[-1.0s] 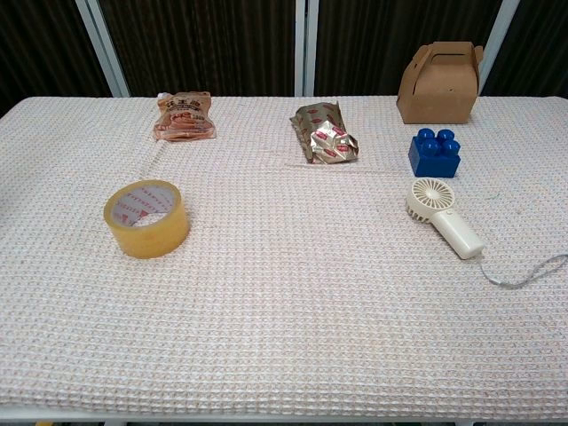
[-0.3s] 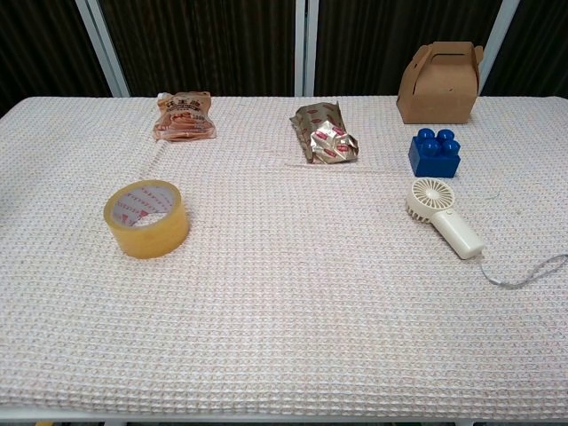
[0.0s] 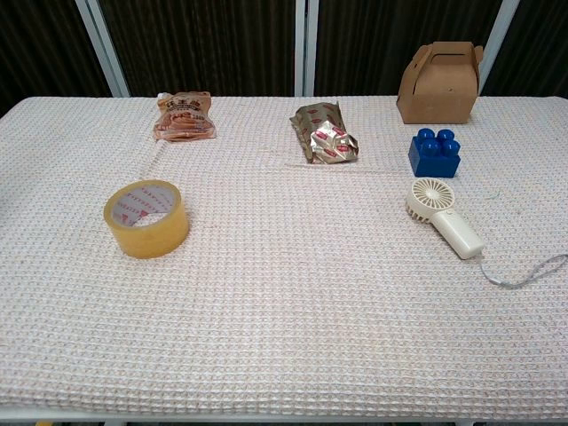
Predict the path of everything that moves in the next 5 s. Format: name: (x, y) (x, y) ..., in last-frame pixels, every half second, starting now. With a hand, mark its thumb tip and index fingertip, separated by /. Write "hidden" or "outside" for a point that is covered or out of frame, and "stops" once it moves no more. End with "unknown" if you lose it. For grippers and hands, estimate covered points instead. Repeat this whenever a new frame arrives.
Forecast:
right robot hand: outside outside (566, 209)/(524, 167) (540, 229)/(472, 190) (524, 238)/(460, 203) (511, 241)/(448, 207) (507, 243)/(446, 210) (513, 239)/(453, 201) (528, 211)/(463, 171) outside outside

